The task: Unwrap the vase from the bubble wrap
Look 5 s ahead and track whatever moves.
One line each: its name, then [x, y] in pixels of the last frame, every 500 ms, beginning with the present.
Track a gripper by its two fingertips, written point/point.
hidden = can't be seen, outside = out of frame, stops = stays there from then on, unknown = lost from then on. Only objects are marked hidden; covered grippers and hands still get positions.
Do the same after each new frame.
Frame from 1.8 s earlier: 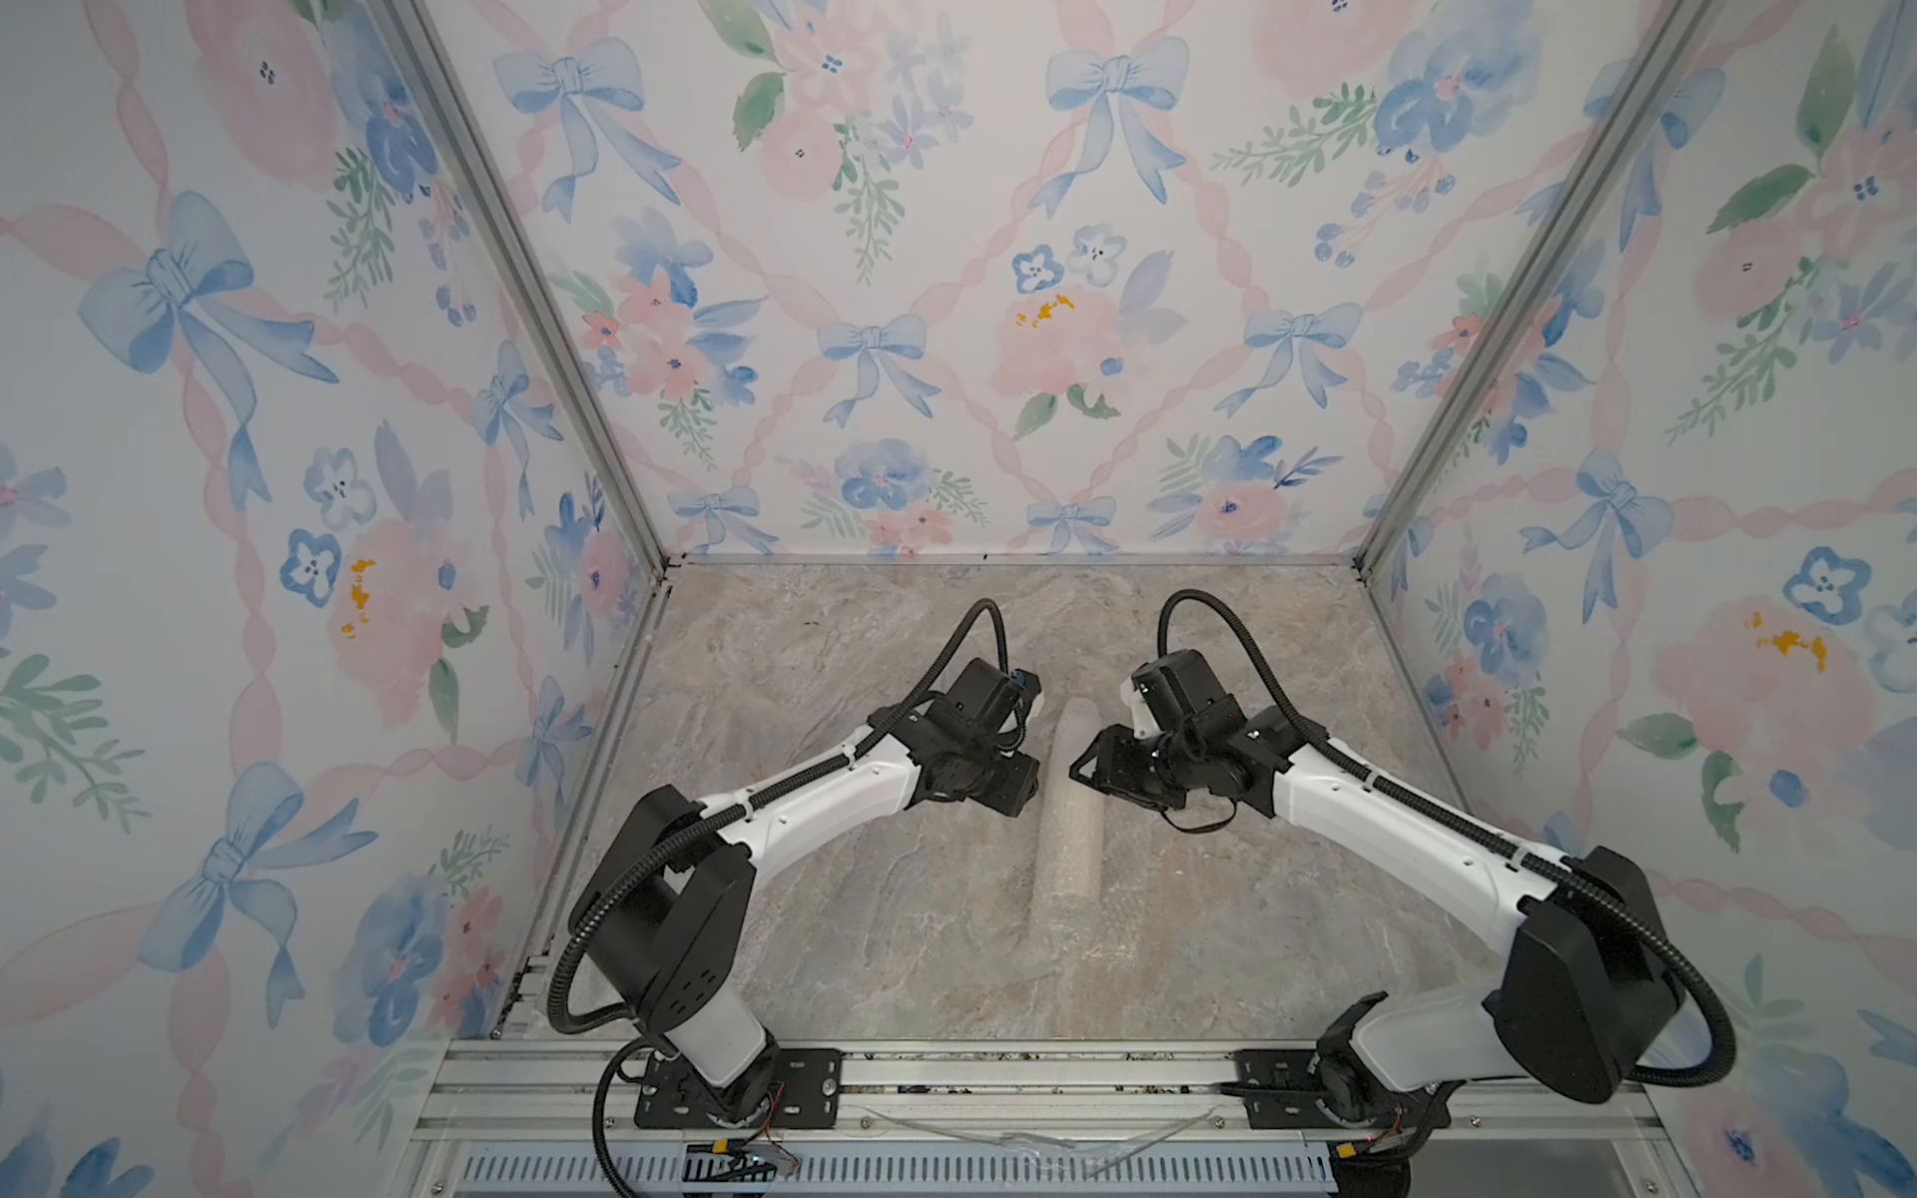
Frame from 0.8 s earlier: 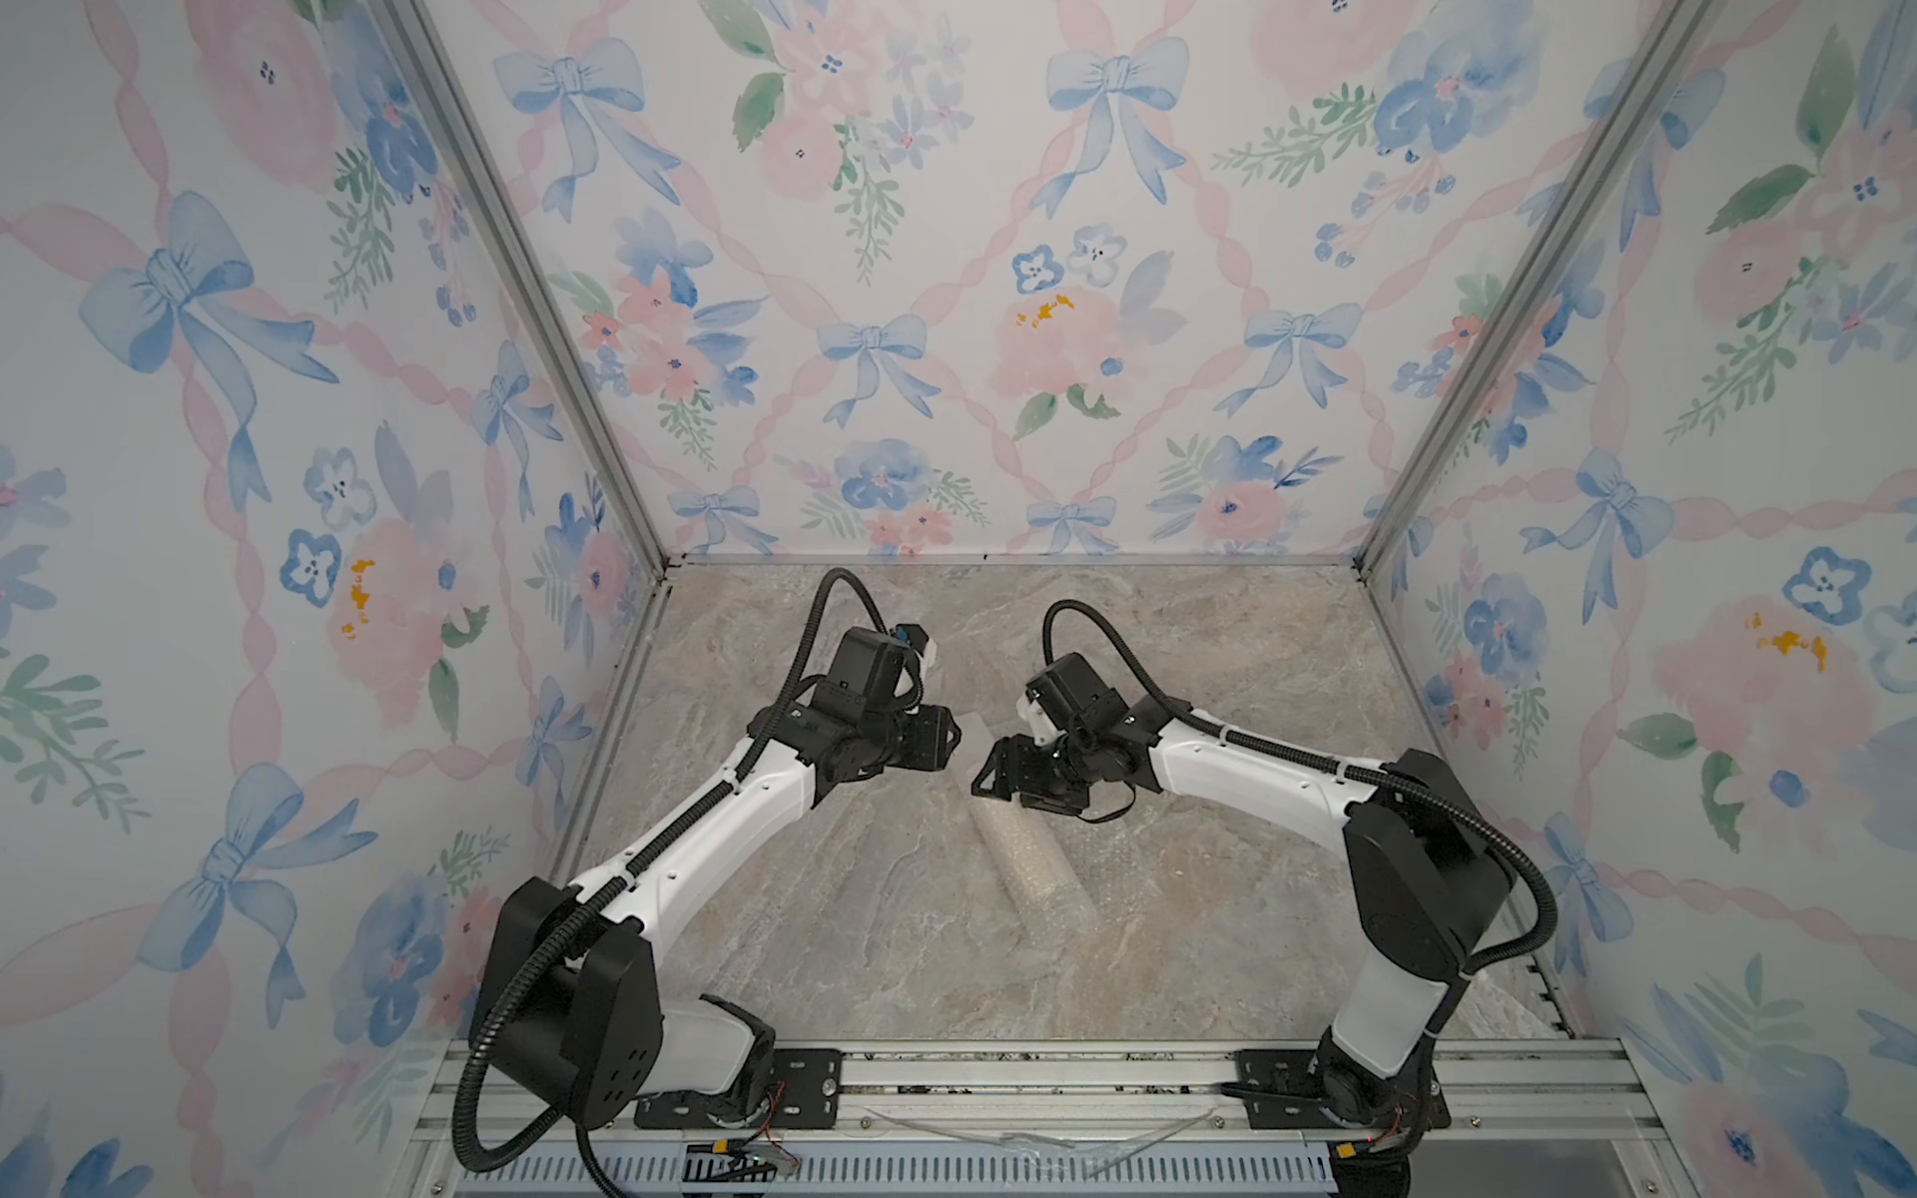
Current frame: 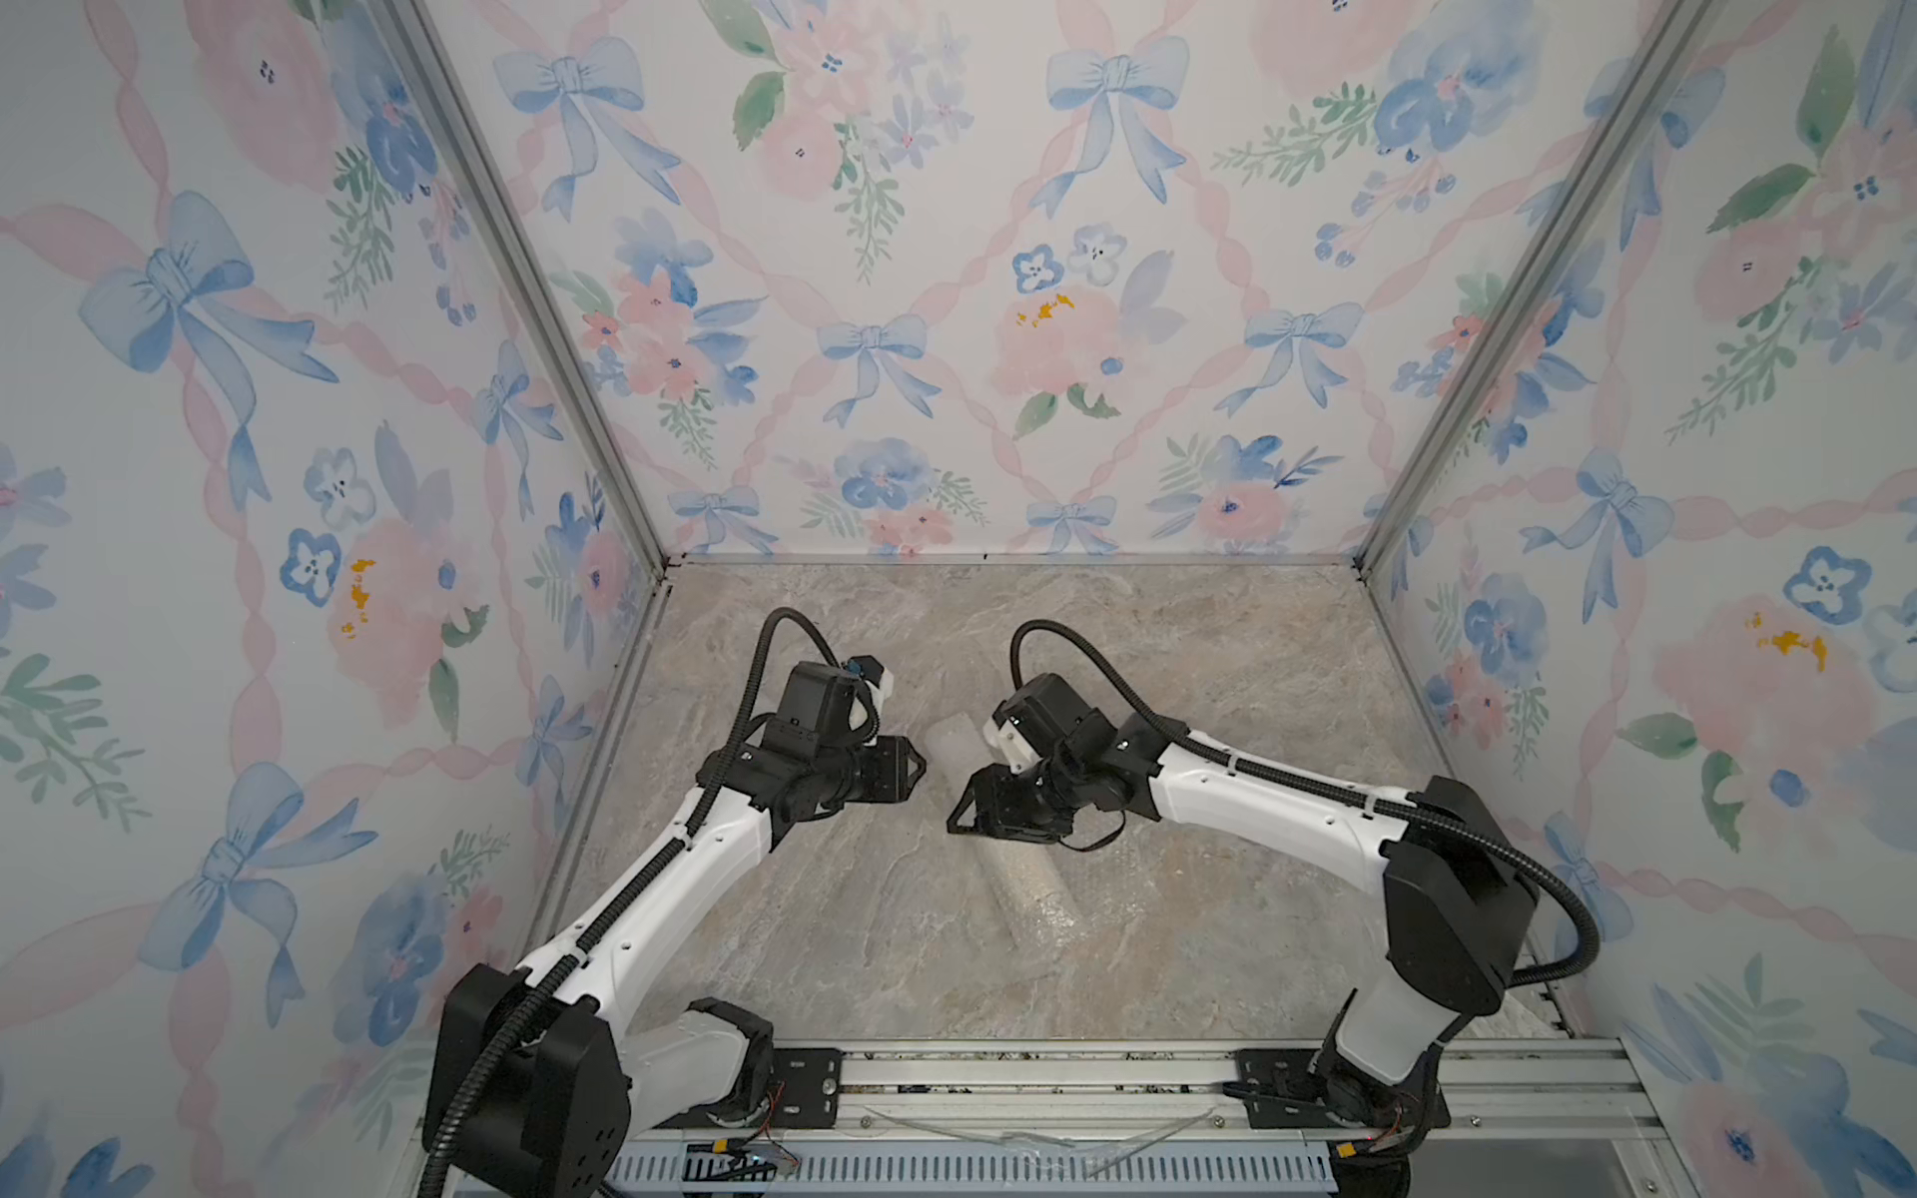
white ribbed vase: [1003, 830] [995, 827] [979, 834] [964, 843] [952, 854] [944, 862] stops
clear bubble wrap sheet: [1003, 833] [997, 833] [982, 838] [967, 848] [957, 860] stops
robot's left gripper: [898, 768]/[924, 767] [909, 837]/[936, 835] [879, 855]/[906, 848] [856, 833]/[884, 823] [845, 824]/[873, 813] [863, 816]/[892, 807] [857, 811]/[888, 802] [843, 804]/[873, 794] [824, 770]/[857, 759] stops
robot's right gripper: [955, 825]/[993, 830] [1014, 820]/[1056, 829] [981, 841]/[1021, 848] [901, 897]/[938, 898] [952, 836]/[982, 834] [1016, 849]/[1043, 846] [960, 859]/[987, 853] [893, 880]/[919, 871] [891, 875]/[926, 862] [929, 879]/[972, 857] [917, 887]/[964, 862]

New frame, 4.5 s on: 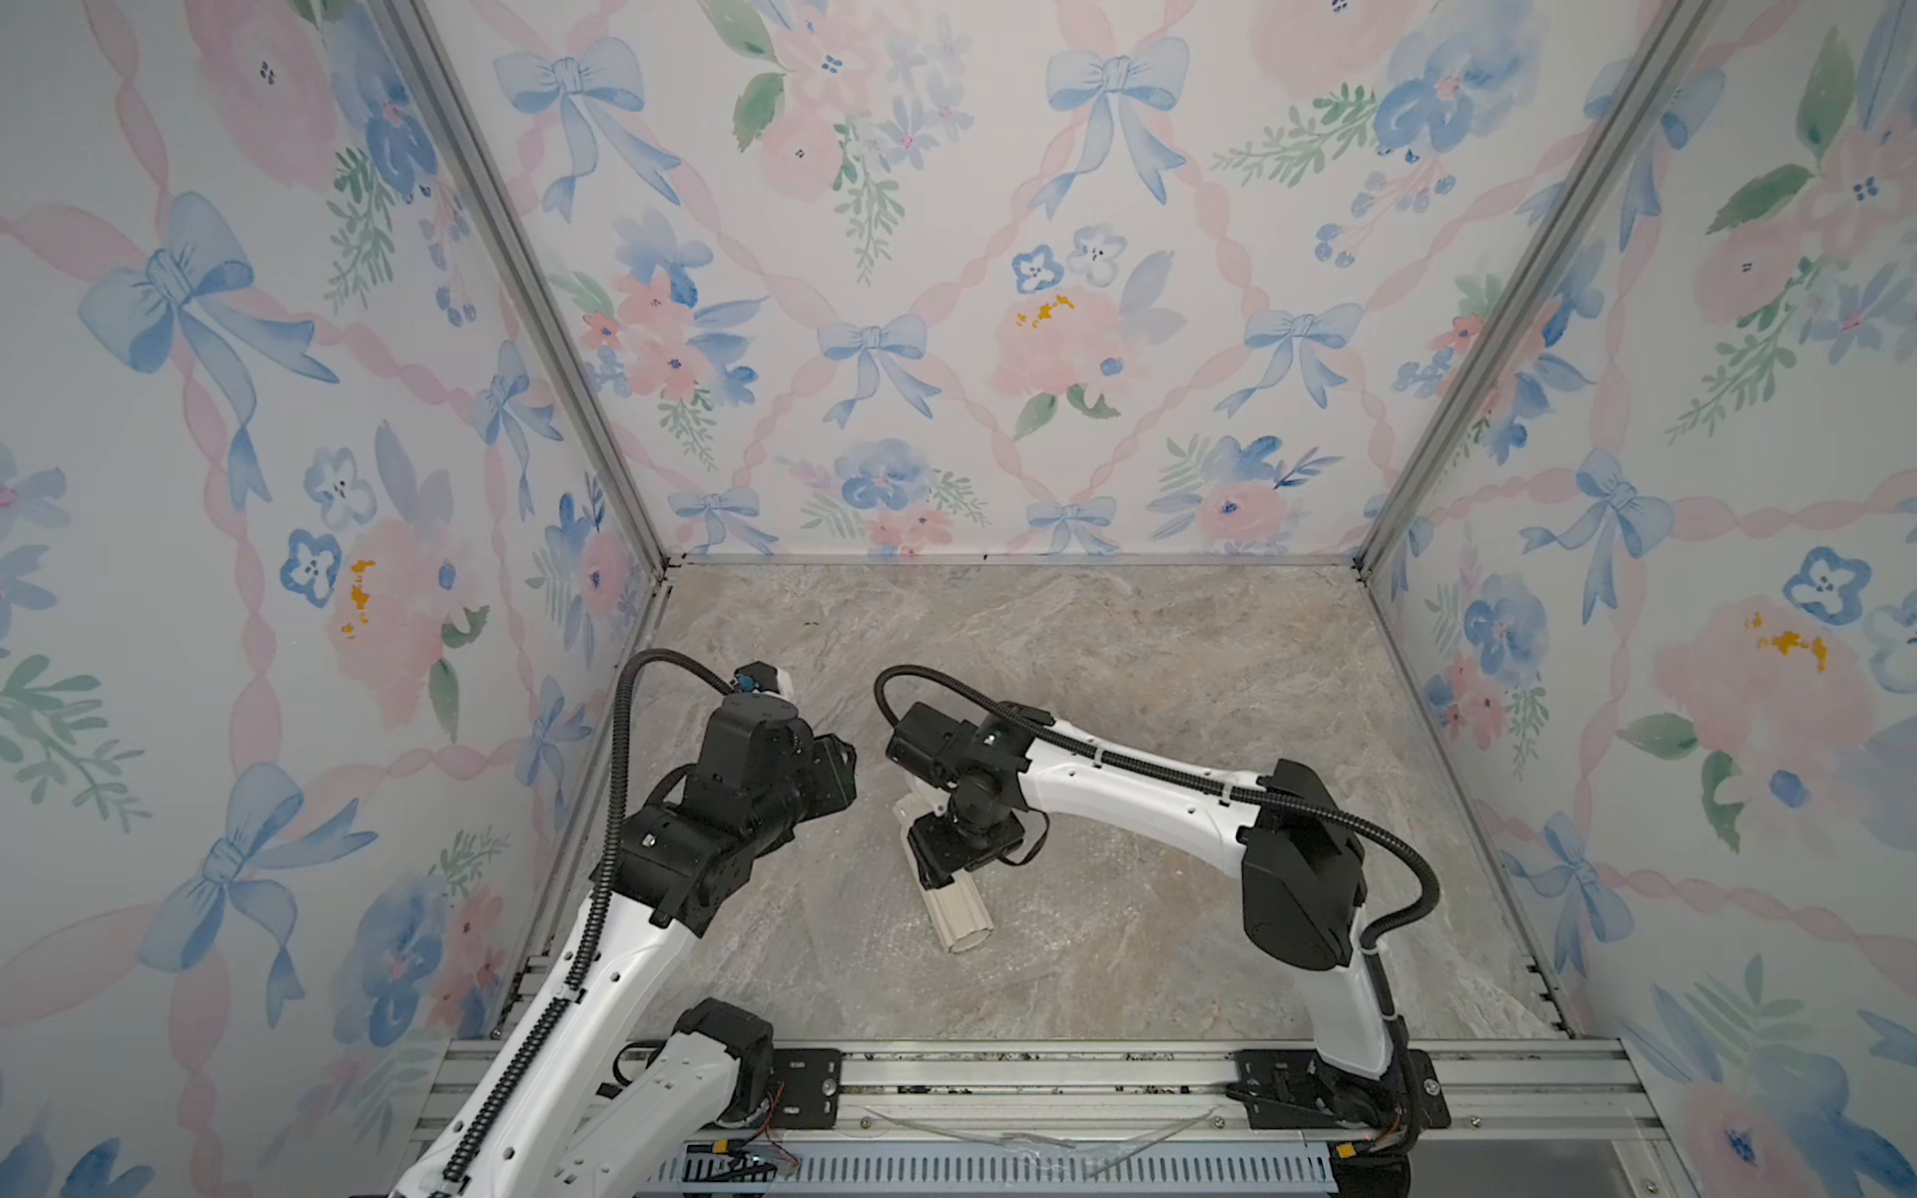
white ribbed vase: [940, 875] [940, 875] [938, 874] [935, 867] [988, 780] [1066, 706] [1158, 746] [1148, 724] [1128, 732] [1122, 737] [1116, 742]
robot's left gripper: [818, 764]/[853, 752] [812, 764]/[847, 752] [807, 763]/[842, 751] [800, 768]/[834, 756] [805, 767]/[838, 756] [862, 760]/[892, 753] [897, 739]/[925, 736] [916, 742]/[944, 741] stops
robot's right gripper: [929, 879]/[972, 857] [917, 887]/[964, 862] [909, 864]/[955, 840] [917, 850]/[942, 836] [933, 763]/[963, 748] [1056, 692]/[1086, 680] [1158, 742]/[1193, 739] [1138, 708]/[1171, 709] [1115, 727]/[1148, 727] [1105, 737]/[1139, 737] [1098, 786]/[1157, 781]

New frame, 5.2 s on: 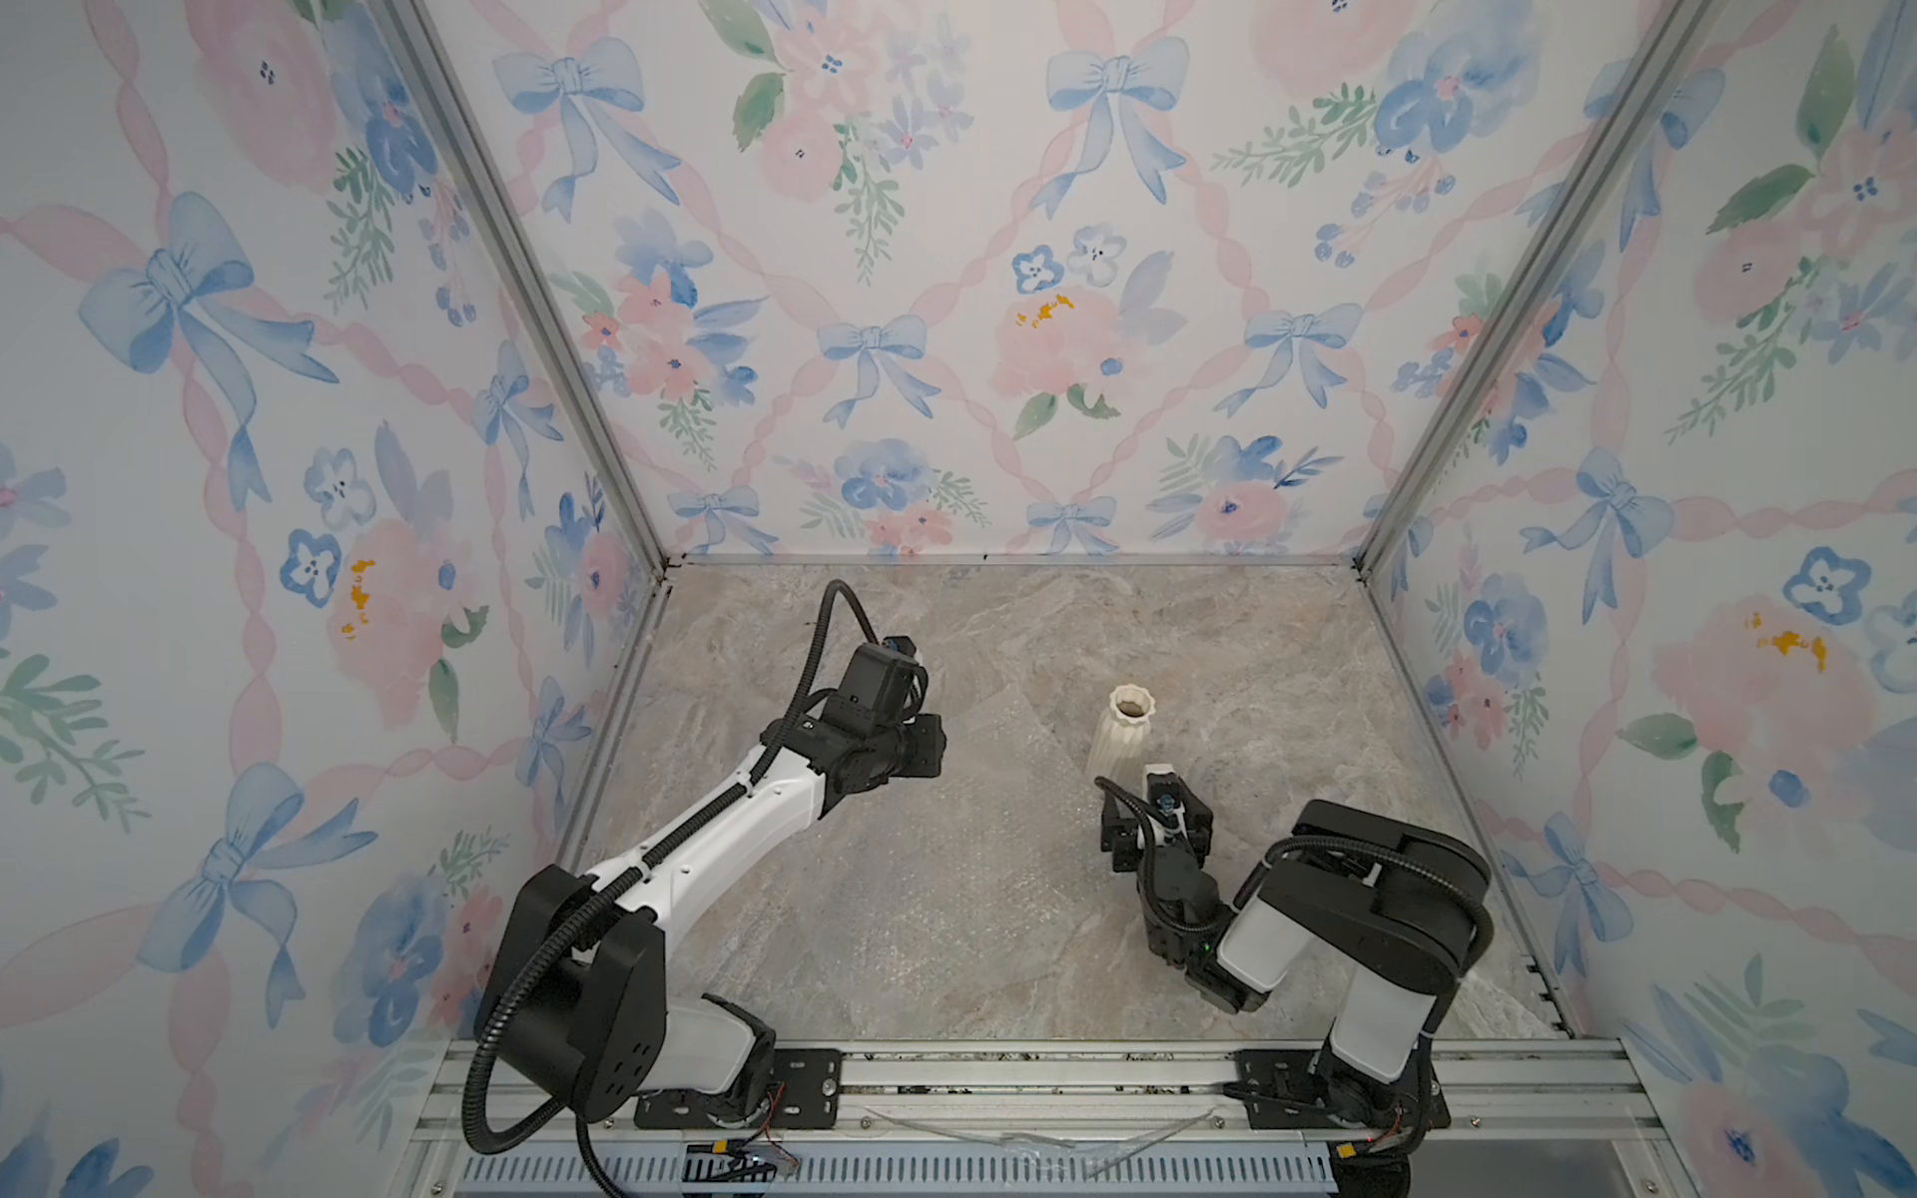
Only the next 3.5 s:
robot's left gripper: [916, 742]/[945, 742] [907, 716]/[935, 714] [820, 639]/[865, 635] [748, 703]/[820, 699] [733, 731]/[805, 723] [746, 728]/[817, 727] stops
robot's right gripper: [1113, 787]/[1176, 784] [1287, 722]/[1367, 748] [1361, 656]/[1446, 689] [1267, 710]/[1335, 733] [1252, 719]/[1323, 730] [1249, 722]/[1321, 731] stops

